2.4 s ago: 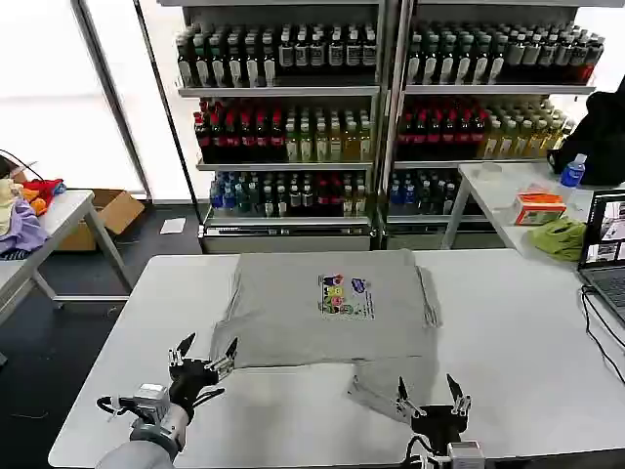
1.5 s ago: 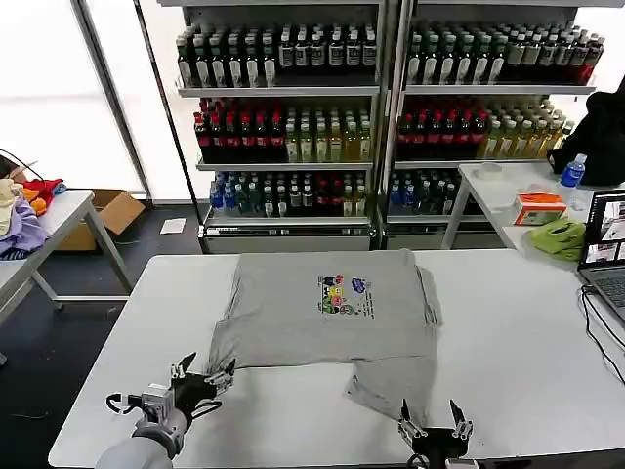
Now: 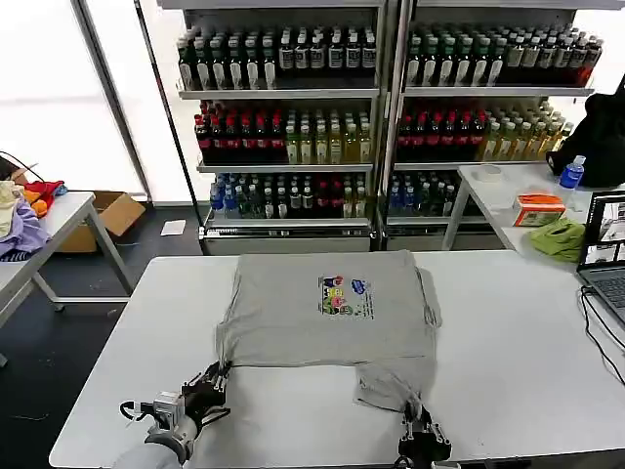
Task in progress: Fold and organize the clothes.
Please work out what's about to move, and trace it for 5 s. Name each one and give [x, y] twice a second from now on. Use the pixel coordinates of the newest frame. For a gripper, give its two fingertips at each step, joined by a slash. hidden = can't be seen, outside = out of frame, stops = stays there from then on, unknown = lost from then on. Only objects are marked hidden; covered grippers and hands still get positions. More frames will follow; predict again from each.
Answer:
gray printed shirt: [334, 320] [333, 317] [333, 310] [332, 296] [331, 291] stops
robot's left gripper: [229, 376]/[229, 376] [230, 368]/[230, 368] [237, 337]/[237, 337] [242, 305]/[242, 305] [240, 281]/[240, 281] [242, 277]/[242, 277] [233, 280]/[261, 282] [225, 286]/[254, 287] [221, 295]/[250, 296] [220, 301]/[249, 303] [220, 304]/[248, 306]
robot's right gripper: [413, 409]/[413, 409] [418, 395]/[418, 395] [430, 350]/[430, 350] [428, 305]/[428, 305] [418, 268]/[418, 268] [402, 258]/[402, 258] [384, 271]/[413, 267] [384, 266]/[415, 266] [401, 281]/[433, 281] [419, 305]/[452, 306] [421, 312]/[444, 313]

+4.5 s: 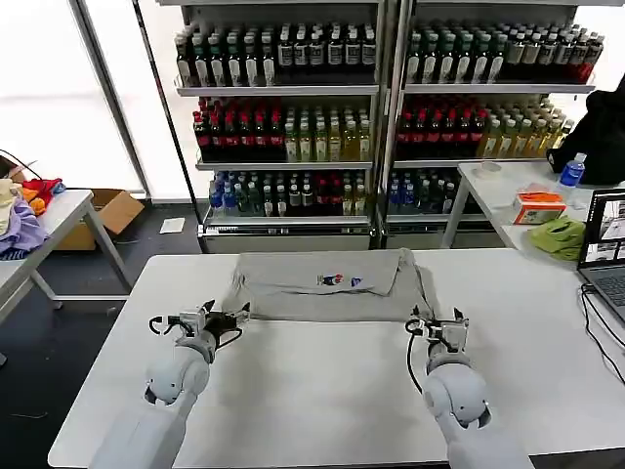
gray printed shirt: [330, 286] [330, 286] [330, 289] [332, 298] [337, 317] [342, 336] [344, 351] [344, 360] stops
robot's left gripper: [220, 301]/[249, 303] [220, 304]/[248, 306] [234, 314]/[235, 314] [235, 321]/[235, 321] [230, 330]/[230, 330] [226, 364]/[226, 364] [212, 409]/[250, 415] [223, 411]/[262, 417] [200, 348]/[237, 355] [222, 302]/[254, 311] [236, 284]/[264, 292]
robot's right gripper: [419, 305]/[452, 306] [421, 312]/[444, 313] [427, 323]/[427, 323] [431, 330]/[431, 330] [445, 327]/[445, 327] [465, 359]/[465, 359] [451, 398]/[493, 401] [450, 384]/[494, 387] [456, 319]/[497, 321] [424, 276]/[459, 273] [399, 264]/[428, 259]

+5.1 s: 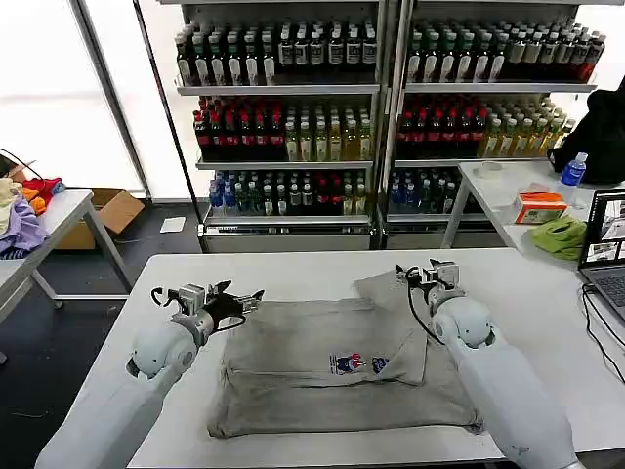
gray printed shirt: [344, 362] [343, 362] [341, 362] [337, 362] [335, 361] [334, 360] [332, 360] [333, 371] [335, 379] [337, 384] [337, 384]
robot's left gripper: [236, 284]/[264, 291] [232, 290]/[259, 297] [235, 298]/[257, 303] [250, 310]/[250, 310] [249, 312]/[249, 312] [247, 298]/[247, 298] [244, 299]/[245, 299] [240, 323]/[240, 323] [241, 348]/[241, 348] [226, 353]/[256, 364] [221, 346]/[253, 357]
robot's right gripper: [399, 265]/[428, 260] [395, 271]/[422, 267] [390, 276]/[417, 272] [401, 283]/[401, 283] [400, 289]/[400, 289] [398, 273]/[398, 273] [409, 271]/[409, 271] [427, 300]/[427, 300] [437, 344]/[437, 344] [419, 361]/[454, 362] [433, 366]/[470, 366]

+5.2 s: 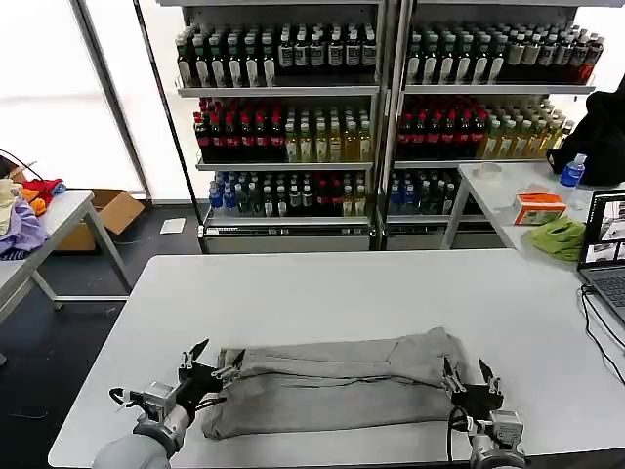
gray printed shirt: [337, 384] [337, 384] [337, 384] [308, 381] [279, 378] [254, 375] [245, 373] [236, 370] [242, 371] [247, 371] [252, 371]
robot's left gripper: [213, 343]/[245, 351] [209, 356]/[242, 359] [224, 368]/[234, 368] [232, 375]/[232, 375] [221, 368]/[221, 368] [121, 336]/[121, 336] [97, 322]/[97, 322] [204, 344]/[204, 344] [263, 350]/[263, 350] [291, 340]/[291, 340] [290, 340]/[320, 351]
robot's right gripper: [442, 357]/[480, 358] [446, 335]/[485, 336] [443, 329]/[483, 330] [445, 325]/[484, 326] [442, 325]/[482, 326] [439, 317]/[478, 318] [443, 316]/[482, 318] [451, 323]/[492, 326] [452, 335]/[494, 339] [457, 341]/[499, 346] [456, 342]/[498, 347]

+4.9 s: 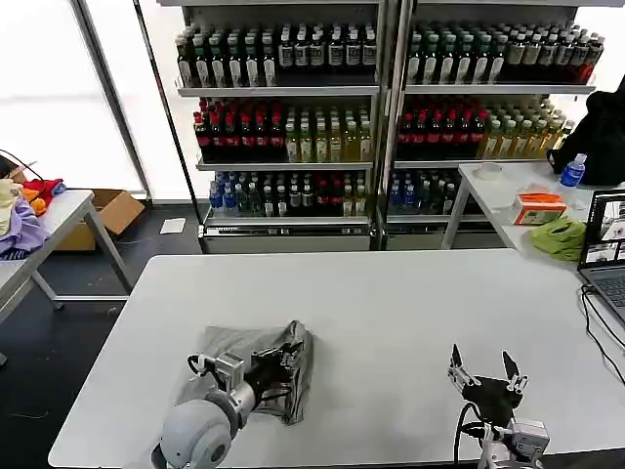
gray printed shirt: [252, 371] [252, 371] [252, 371] [252, 371] [252, 371] [242, 369] [195, 358] [147, 347] [130, 336] [177, 339] [243, 347]
robot's left gripper: [285, 339]/[316, 351] [306, 336]/[336, 342] [230, 326]/[260, 326] [199, 340]/[230, 339] [196, 352]/[227, 351] [212, 359]/[212, 359] [211, 359]/[211, 359] [131, 336]/[131, 336] [92, 302]/[92, 302] [209, 313]/[209, 313] [272, 325]/[303, 335]
robot's right gripper: [456, 342]/[498, 348] [453, 338]/[494, 343] [435, 327]/[474, 329] [431, 323]/[470, 325] [430, 327]/[469, 329] [428, 324]/[466, 327] [430, 322]/[469, 325] [424, 318]/[461, 320] [424, 317]/[462, 320] [434, 327]/[472, 331] [431, 332]/[470, 336]

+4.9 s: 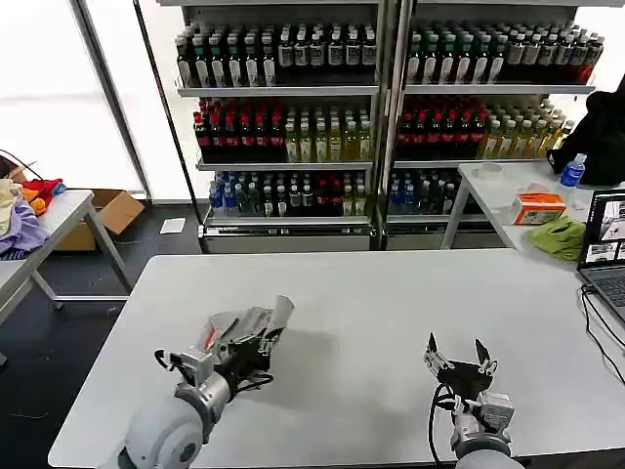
gray printed shirt: [239, 345] [259, 356] [263, 359] [263, 359] [263, 359] [272, 359] [309, 347] [357, 329] [372, 325] stops
robot's left gripper: [266, 324]/[290, 331] [295, 321]/[325, 329] [255, 308]/[287, 311] [194, 308]/[229, 307] [177, 314]/[213, 313] [176, 318]/[212, 315] [182, 318]/[217, 315] [186, 321]/[221, 318] [189, 326]/[224, 323] [192, 329]/[227, 325] [194, 330]/[229, 327]
robot's right gripper: [433, 332]/[471, 336] [419, 334]/[458, 338] [374, 337]/[408, 339] [321, 333]/[352, 335] [310, 342]/[323, 343] [320, 346]/[320, 346] [357, 326]/[357, 326] [391, 306]/[419, 304] [407, 293]/[438, 288] [378, 327]/[410, 321] [387, 346]/[419, 343]

